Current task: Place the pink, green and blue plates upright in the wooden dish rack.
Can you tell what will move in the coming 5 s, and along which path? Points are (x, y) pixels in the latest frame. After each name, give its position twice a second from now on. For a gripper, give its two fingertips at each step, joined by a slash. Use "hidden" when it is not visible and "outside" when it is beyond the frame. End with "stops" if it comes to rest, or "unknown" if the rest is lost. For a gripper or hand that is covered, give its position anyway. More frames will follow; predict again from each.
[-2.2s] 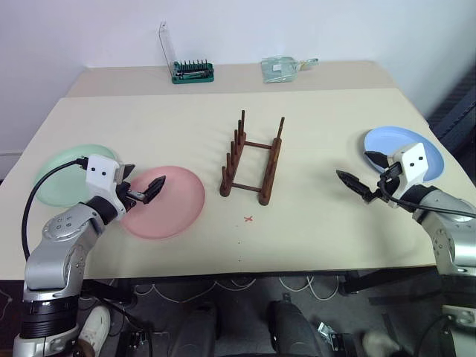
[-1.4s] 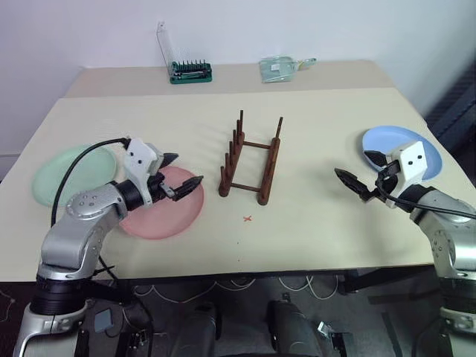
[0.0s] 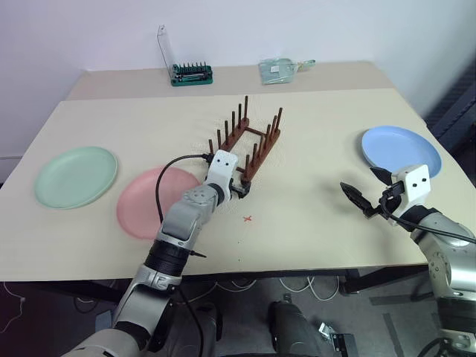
wooden dish rack: (245, 146) (247, 146) (271, 157) (279, 163) (281, 168) (283, 172) (278, 163) (275, 152) stops
pink plate: (160, 203) (159, 204) (160, 204) (159, 204) (158, 203) (156, 203) (154, 204) (153, 205) (151, 205) (162, 195) (177, 182)
left gripper: (248, 178)/(225, 159) (248, 175)/(234, 162) (256, 194)/(246, 184) (253, 204)/(246, 196) (247, 211)/(242, 206) (241, 218)/(239, 215) (248, 196)/(246, 194) (242, 180)/(240, 177) (199, 169)/(180, 154) (175, 165)/(159, 153) (158, 164)/(151, 158)
right gripper: (340, 182)/(370, 167) (339, 185)/(369, 169) (343, 188)/(372, 174) (335, 194)/(357, 184) (324, 201)/(337, 195) (314, 208)/(317, 206) (308, 189)/(311, 186) (305, 177)/(308, 175) (309, 187)/(312, 184) stops

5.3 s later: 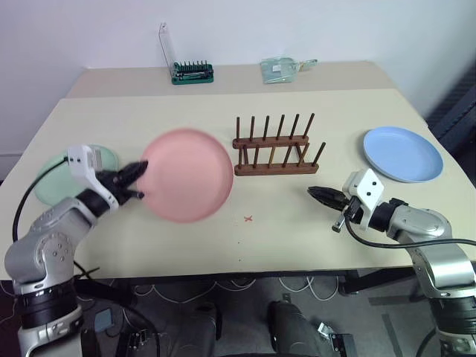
pink plate: (185, 175) (227, 123) (260, 92) (270, 86) (308, 73) (312, 83) (315, 93) (315, 98) (317, 115) (316, 125) (315, 125)
left gripper: (148, 163)/(146, 161) (187, 107)/(184, 104) (216, 75)/(213, 72) (207, 71)/(198, 70) (178, 76)/(151, 77) (220, 177)/(204, 158) (225, 195)/(211, 175) (228, 196)/(213, 176) (229, 196)/(214, 176) (203, 196)/(190, 179) (138, 196)/(129, 186)
right gripper: (307, 190)/(309, 187) (276, 145)/(273, 169) (256, 125)/(252, 157) (265, 135)/(267, 144) (293, 114)/(295, 119) (305, 104)/(313, 100) (310, 103)/(317, 99) (314, 102)/(321, 99) (317, 106)/(323, 103) (312, 110)/(319, 104) (290, 138)/(298, 120)

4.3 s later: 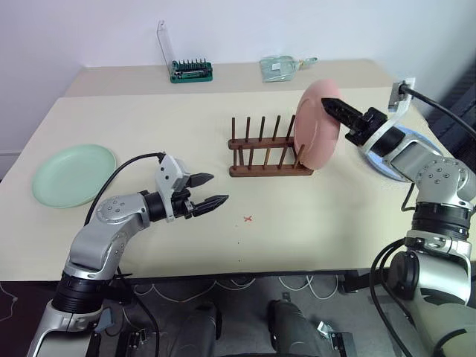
green plate: (76, 176) (75, 176) (74, 176) (81, 173) (146, 119) (211, 88) (235, 79) (240, 64) (262, 73) (277, 96) (278, 116)
left gripper: (229, 196)/(214, 176) (164, 196)/(154, 183) (99, 196)/(93, 190) (52, 189)/(48, 190) (106, 119)/(103, 119) (166, 76)/(163, 77) (170, 85)/(160, 86) (143, 102)/(121, 103) (186, 159)/(167, 153) (226, 194)/(212, 183) (229, 194)/(215, 181)
right gripper: (321, 99)/(327, 97) (299, 127)/(307, 113) (277, 154)/(286, 129) (260, 176)/(270, 142) (247, 142)/(248, 149) (236, 119)/(232, 153) (234, 113)/(237, 134) (234, 104)/(247, 107) (254, 97)/(268, 95) (269, 103)/(281, 103) (265, 112)/(282, 112)

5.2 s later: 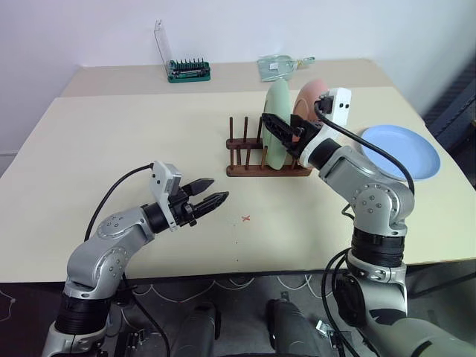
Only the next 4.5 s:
blue plate: (402, 153) (402, 153) (402, 153) (372, 89) (342, 26) (260, 36) (234, 90) (239, 117) (239, 124) (239, 124)
left gripper: (229, 193)/(215, 180) (228, 191)/(213, 178) (242, 194)/(229, 179) (244, 193)/(230, 179) (245, 193)/(231, 178) (229, 188)/(214, 174) (205, 182)/(190, 170) (205, 182)/(190, 170) (200, 184)/(185, 173) (186, 191)/(170, 180)
right gripper: (262, 114)/(283, 113) (280, 97)/(307, 71) (370, 170)/(389, 162) (348, 100)/(365, 95) (326, 31)/(341, 27) (248, 46)/(264, 40) (225, 92)/(238, 89) (229, 104)/(244, 103) (253, 123)/(273, 119) (318, 173)/(339, 156)

